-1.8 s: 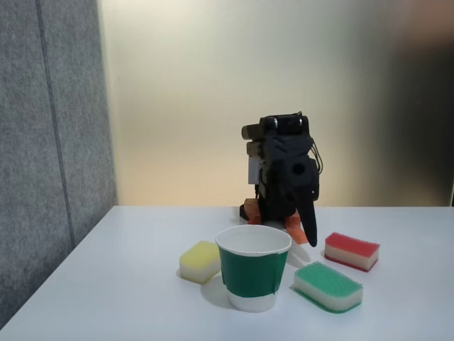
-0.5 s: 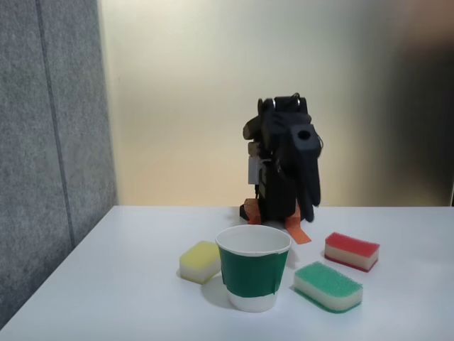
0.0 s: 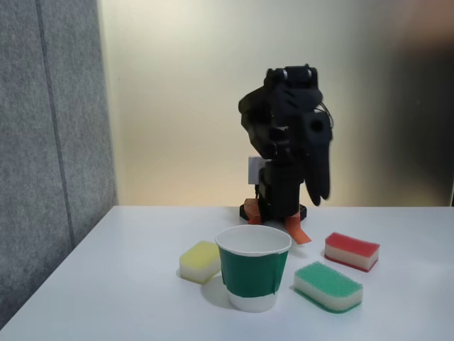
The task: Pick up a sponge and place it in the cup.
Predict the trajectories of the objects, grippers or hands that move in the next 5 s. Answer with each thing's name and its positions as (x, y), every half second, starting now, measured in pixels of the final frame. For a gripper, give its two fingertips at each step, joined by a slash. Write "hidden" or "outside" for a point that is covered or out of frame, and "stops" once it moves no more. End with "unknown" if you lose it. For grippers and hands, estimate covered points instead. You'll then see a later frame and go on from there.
red and white sponge: (352, 251) (352, 251) (352, 251) (352, 251) (352, 253) (345, 241) (353, 195) (329, 201) (279, 203) (253, 206) (250, 226)
black robot gripper: (316, 205)/(326, 199) (325, 210)/(341, 211) (335, 217)/(358, 224) (339, 230)/(364, 240) (350, 240)/(366, 249) (350, 233)/(357, 240) (358, 190)/(366, 197) (336, 193)/(343, 201) (288, 197)/(294, 205) (262, 200)/(269, 208) (248, 197)/(267, 210)

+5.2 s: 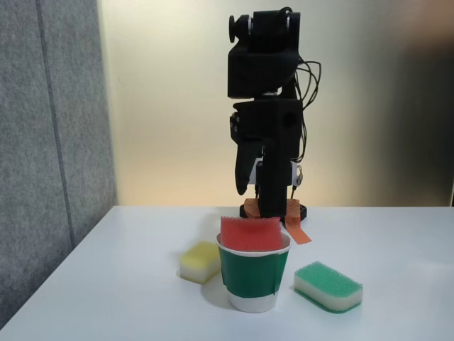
black robot gripper: (241, 195)/(268, 210) (288, 183)/(299, 191) (308, 196)/(311, 201) (298, 216)/(301, 220) (292, 229)/(295, 233) (289, 238)/(291, 242) (287, 244)/(289, 248) stops

